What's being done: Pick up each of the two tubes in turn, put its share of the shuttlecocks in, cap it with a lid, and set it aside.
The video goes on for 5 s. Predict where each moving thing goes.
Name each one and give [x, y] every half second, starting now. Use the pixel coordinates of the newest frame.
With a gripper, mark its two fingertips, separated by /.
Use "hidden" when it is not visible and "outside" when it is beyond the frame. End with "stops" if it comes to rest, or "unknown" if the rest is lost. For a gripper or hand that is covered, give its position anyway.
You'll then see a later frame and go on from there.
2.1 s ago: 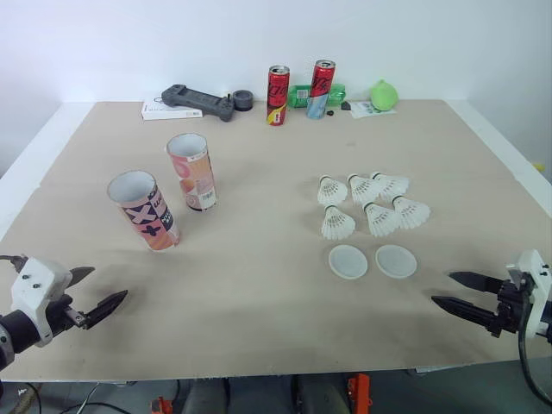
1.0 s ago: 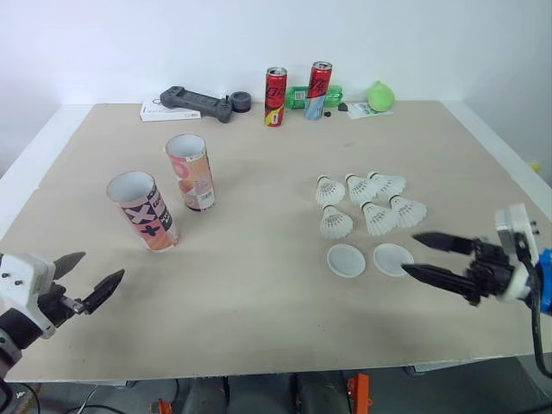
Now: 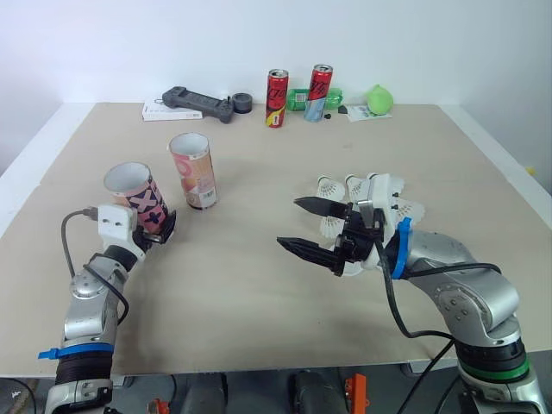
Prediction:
pink tube with navy patterns: [140, 202] [133, 209] [134, 209] [141, 207] [147, 210] [154, 213] [167, 215] [185, 215] [188, 217] stops
white shuttlecock: [336, 222] [334, 220] [335, 220] [336, 218] [331, 213] [327, 207] [285, 203] [217, 199] hidden hidden hidden
left gripper: [131, 205]/[176, 210] [121, 213]/[164, 218] [122, 212]/[163, 217] [128, 208]/[169, 214] [135, 210]/[175, 218] [141, 212]/[180, 221] [154, 210]/[188, 226] [171, 205]/[198, 231] [171, 208]/[198, 234] stops
right gripper: [293, 201]/[276, 239] [316, 226]/[290, 252] [334, 226]/[302, 240] [340, 215]/[310, 221] [332, 212]/[312, 216] [323, 209]/[314, 211] [281, 209]/[276, 211] [216, 210]/[210, 215] [296, 195]/[270, 206] [326, 188]/[293, 200] [322, 185]/[305, 190]

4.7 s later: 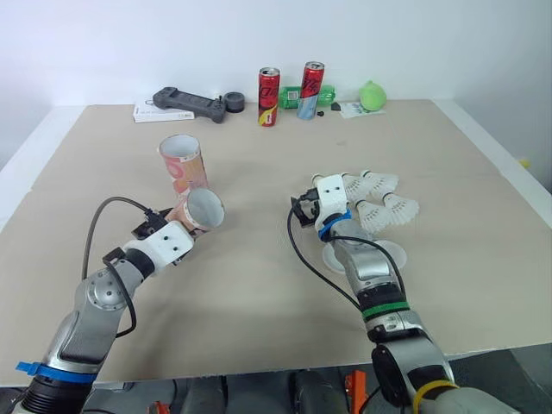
pink tube with navy patterns: [191, 218] [189, 220] [191, 219] [193, 219] [198, 218] [204, 216] [205, 216] stops
white shuttlecock: [323, 189] [322, 182] [273, 165] [225, 197] [220, 204] [214, 211] [216, 211] [216, 212] [217, 213] [219, 211] hidden
white shuttlecock: [371, 216] [371, 216] [371, 216] hidden hidden [377, 216] [377, 216] [376, 215] [353, 206] [266, 197] [226, 210]
left gripper: [172, 210]/[199, 235] [171, 211]/[198, 237] [172, 211]/[199, 236] [175, 210]/[201, 235] [180, 210]/[206, 235] [185, 209]/[210, 235] [187, 208]/[212, 235] [188, 209]/[213, 236] stops
right gripper: [324, 187]/[292, 198] [320, 184]/[314, 185] [271, 166]/[267, 168] [231, 202]/[227, 207] [299, 205]/[278, 213] [367, 208]/[329, 220] [375, 210]/[339, 218] [376, 212]/[352, 216] [352, 209]/[345, 211] [265, 204]/[260, 209] [234, 209]/[230, 216]

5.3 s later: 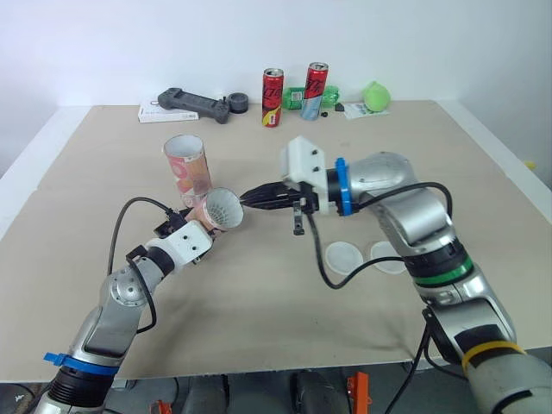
pink tube with navy patterns: [210, 216] [207, 216] [204, 216] [209, 216] [219, 211] [247, 205] [261, 224] stops
white shuttlecock: [222, 210] hidden hidden hidden [228, 199] [244, 184] [259, 205] hidden hidden hidden hidden
round white plastic lid: [344, 259] [341, 258] [341, 258] [341, 258] [346, 260] [340, 257] [334, 251] [303, 222] [272, 194] [264, 191] [263, 195]
left gripper: [192, 208]/[217, 234] [191, 209]/[215, 234] [189, 209]/[213, 235] [192, 209]/[217, 234] [203, 209]/[236, 231] [241, 208]/[276, 220] [251, 226]/[285, 239] stops
right gripper: [240, 198]/[240, 203] [215, 210]/[215, 215] [207, 214]/[208, 219] [213, 210]/[214, 216] [281, 197]/[280, 208] [336, 219]/[332, 250] [326, 231]/[324, 244] [295, 199]/[294, 209] [264, 168]/[264, 174] [255, 168]/[256, 174] [253, 174]/[254, 181]

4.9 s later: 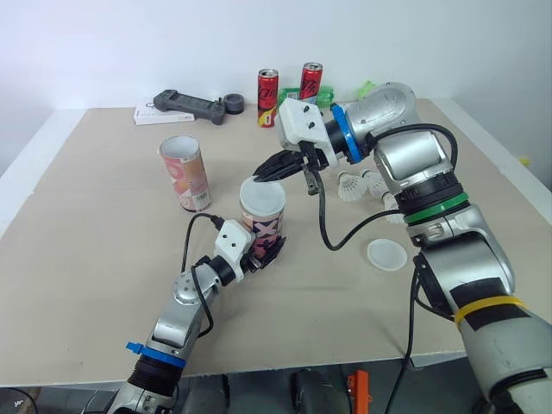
pink and orange tube: [185, 174] [185, 174] [185, 174] [185, 174] [185, 174] [185, 176] [186, 182] [184, 186] [187, 183] [186, 181] [178, 179]
white shuttlecock: [351, 186] [351, 186] [351, 186] [351, 186] [351, 186] [350, 187] [347, 192] [343, 196] [351, 195] [355, 193] [349, 190]
round white plastic lid: [263, 195] [263, 196] [263, 197] [263, 198] [262, 198] [261, 200] [260, 205] [258, 208] [264, 206] [266, 204] [256, 198]
left gripper: [253, 224]/[286, 236] [253, 224]/[287, 236] [253, 224]/[287, 236] [253, 224]/[287, 236] [253, 224]/[287, 236] [252, 225]/[286, 237] [250, 229]/[284, 242] [248, 231]/[282, 244] [254, 231]/[288, 244] [257, 231]/[290, 249] [221, 235]/[247, 259]
right gripper: [253, 174]/[254, 180] [252, 175]/[255, 184] [252, 175]/[256, 188] [248, 171]/[256, 193] [248, 188]/[251, 198] [248, 198]/[251, 203] [249, 206]/[251, 211] [247, 205]/[249, 212] [262, 187]/[262, 201] [292, 189]/[286, 213] [278, 219]/[262, 247]

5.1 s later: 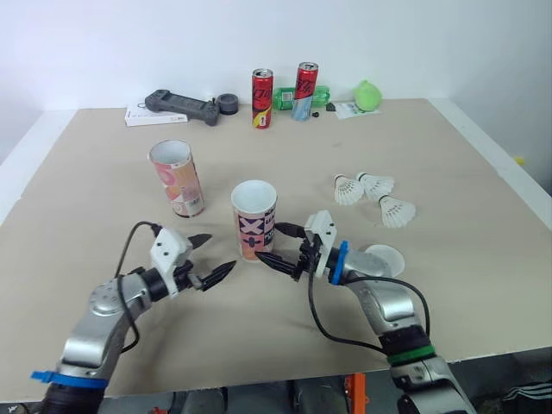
pink tube with navy patterns: [254, 221] [243, 216] [244, 217] [246, 218] [358, 191] [515, 185] [530, 225] [527, 224] [523, 224] [521, 224] [525, 230]
round white plastic lid: [254, 197] [241, 191] [243, 191] [245, 192] [374, 156] [543, 112] hidden [550, 190] [550, 190] [548, 191] hidden
left gripper: [212, 235]/[236, 260] [190, 241]/[217, 265] [193, 237]/[220, 261] [196, 233]/[224, 257] [242, 212]/[269, 239] [318, 194]/[343, 228] [340, 203]/[362, 241] [336, 204]/[359, 242] [331, 205]/[354, 242] [252, 207]/[280, 231] [182, 199]/[219, 208]
right gripper: [273, 225]/[254, 253] [251, 213]/[227, 243] [250, 216]/[227, 242] [249, 219]/[228, 240] [352, 191]/[329, 205] [506, 179]/[483, 184] [535, 219]/[507, 220] [535, 220]/[497, 219] [536, 232]/[494, 234] [438, 211]/[400, 221] [321, 200]/[296, 225]

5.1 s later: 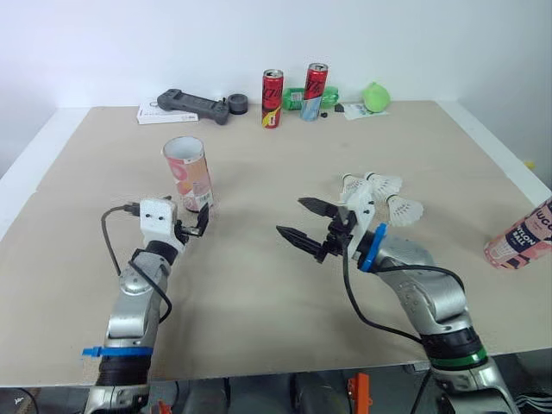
pink and orange tube: [189, 175] [191, 174] [193, 175] [193, 179] [205, 188] [216, 197] [224, 200] [230, 199] [236, 198] [240, 198] [241, 199]
white shuttlecock: [355, 188] [355, 188] [355, 188] [355, 188] [351, 187] [344, 182] [292, 182] hidden hidden hidden hidden
left gripper: [169, 197]/[208, 203] [179, 187]/[216, 190] [180, 181]/[214, 189] [174, 176]/[203, 196] [183, 177]/[205, 206] [193, 183]/[209, 216] [201, 188]/[215, 218] [207, 190]/[222, 217] [214, 189]/[228, 217] [218, 190]/[232, 217] [218, 191]/[233, 218]
right gripper: [298, 199]/[276, 227] [291, 199]/[269, 226] [310, 198]/[285, 218] [346, 197]/[315, 206] [351, 188]/[322, 191] [343, 182]/[328, 184] [293, 186]/[288, 189] [301, 195]/[287, 197] [366, 204]/[336, 204] [401, 206]/[364, 205] [396, 202]/[363, 202]

